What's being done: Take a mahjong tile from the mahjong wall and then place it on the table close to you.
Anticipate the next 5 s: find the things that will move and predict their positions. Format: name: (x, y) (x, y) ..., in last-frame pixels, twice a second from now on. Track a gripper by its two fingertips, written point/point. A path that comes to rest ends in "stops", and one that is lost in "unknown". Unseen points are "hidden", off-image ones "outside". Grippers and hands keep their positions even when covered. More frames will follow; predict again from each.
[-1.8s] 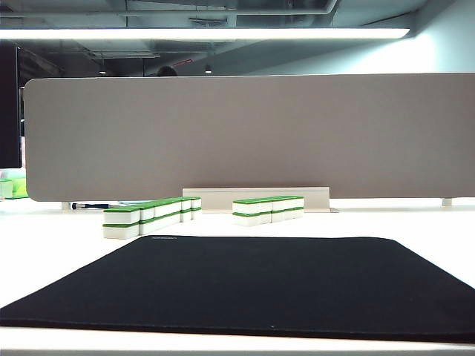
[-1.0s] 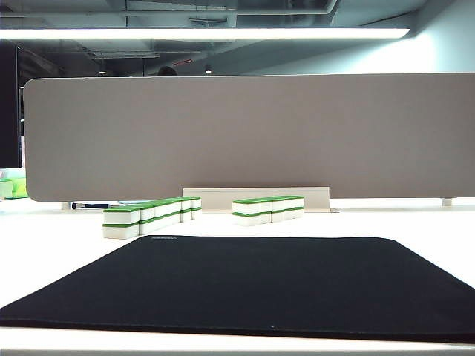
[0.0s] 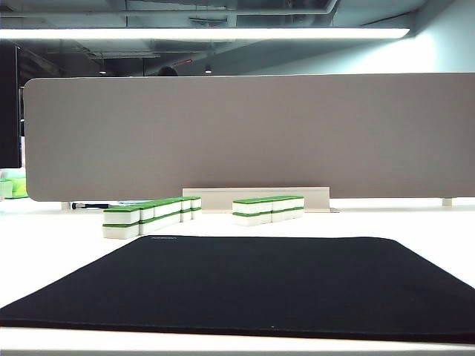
left gripper: outside outside outside outside outside outside (9, 93)/(22, 90) (37, 109)/(48, 106) (72, 128)/(82, 126) (101, 147)/(121, 144) (97, 169)/(132, 166)
right gripper: outside outside outside (445, 26)/(450, 33) (419, 40)/(424, 47) (388, 43)/(394, 51) (376, 41)/(383, 49) stops

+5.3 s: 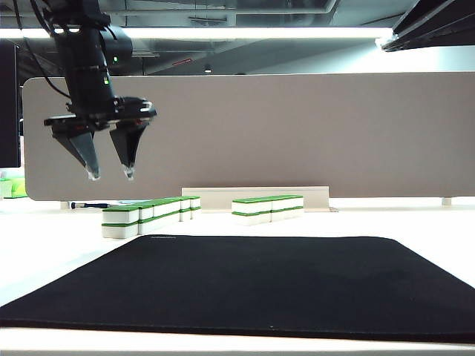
green and white mahjong tile: (121, 215) (121, 215) (121, 215) (121, 215) (121, 215) (121, 215) (121, 215) (120, 215) (119, 215) (116, 213) (128, 194)
green and white mahjong tile: (120, 231) (120, 231) (120, 231) (120, 231) (120, 231) (120, 231) (120, 231) (119, 231) (119, 231) (116, 228) (129, 209)
left gripper: (95, 179)/(131, 179) (96, 206)/(131, 205) (104, 207)/(138, 207) (102, 206)/(139, 205) (101, 208)/(140, 208) (103, 219)/(142, 219) (102, 228)/(140, 230) (102, 234)/(136, 236) (102, 233)/(133, 237) (100, 230)/(130, 234) (113, 210)/(143, 216)

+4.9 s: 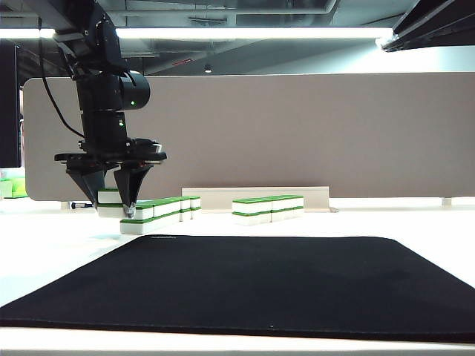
green and white mahjong tile: (115, 196) (185, 187) (265, 190) (330, 207) (347, 226) (344, 240) stops
green and white mahjong tile: (115, 211) (185, 203) (266, 209) (332, 229) (348, 251) (344, 265) stops
left gripper: (99, 211)/(130, 217) (172, 203)/(197, 209) (253, 210)/(276, 219) (317, 233)/(346, 244) (332, 254)/(362, 270) (324, 266)/(365, 286) (291, 231)/(326, 244) (195, 184)/(210, 193) (154, 113)/(166, 117) (127, 82)/(139, 83) outside
right gripper: (376, 41)/(383, 49) (376, 41)/(383, 49) (380, 35)/(387, 43) (393, 18)/(401, 28) (397, 12)/(405, 23) stops

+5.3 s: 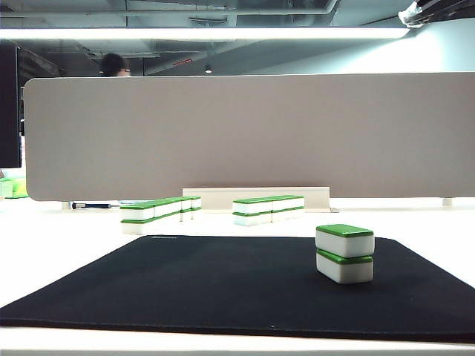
left gripper: outside outside outside outside outside (69, 60)/(79, 59) (82, 94)/(93, 93) (91, 126)/(103, 125) (99, 157)/(123, 154) (108, 188)/(147, 183) (109, 194)/(148, 191)

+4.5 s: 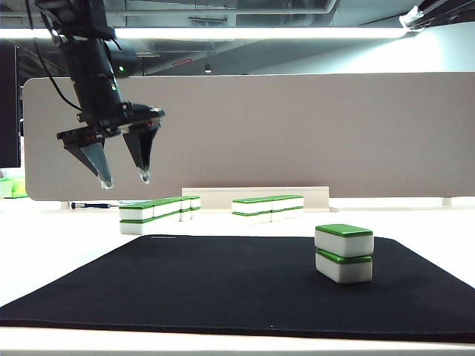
green and white mahjong tile: (137, 212) (137, 212) (137, 212) (137, 212) (137, 212) (137, 211) (136, 197) (135, 183) (161, 170) (198, 156) (227, 157)
green and white mahjong tile: (137, 226) (137, 226) (137, 226) (137, 226) (137, 226) (137, 225) (136, 212) (135, 199) (160, 186) (197, 174) (225, 176)
left gripper: (108, 188)/(147, 182) (109, 193)/(148, 191) (110, 200)/(150, 200) (119, 216)/(157, 217) (121, 227)/(156, 229) (122, 227)/(150, 230) (121, 213)/(150, 216) (120, 200)/(149, 203) (148, 186)/(173, 191) (187, 174)/(205, 180) (214, 176)/(232, 183)

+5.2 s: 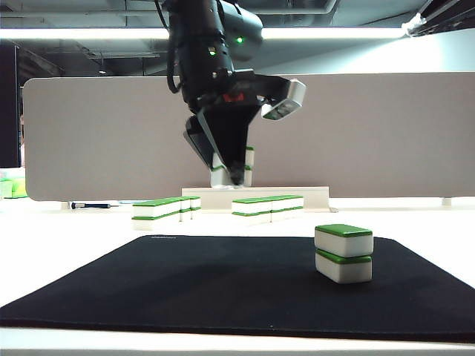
green and white mahjong tile: (233, 158) (204, 54) hidden hidden hidden (154, 15) (171, 81) (188, 111) (216, 170) (247, 198) (274, 223)
green and white mahjong tile: (231, 177) (205, 79) hidden hidden hidden (161, 30) (178, 101) (194, 132) (219, 194) (249, 224) (275, 249)
left gripper: (220, 178)/(238, 185) (197, 82)/(213, 80) outside outside outside (150, 33)/(173, 33) (165, 107)/(191, 107) (181, 138)/(208, 140) (207, 196)/(233, 205) (236, 225)/(263, 238) (261, 250)/(290, 267)

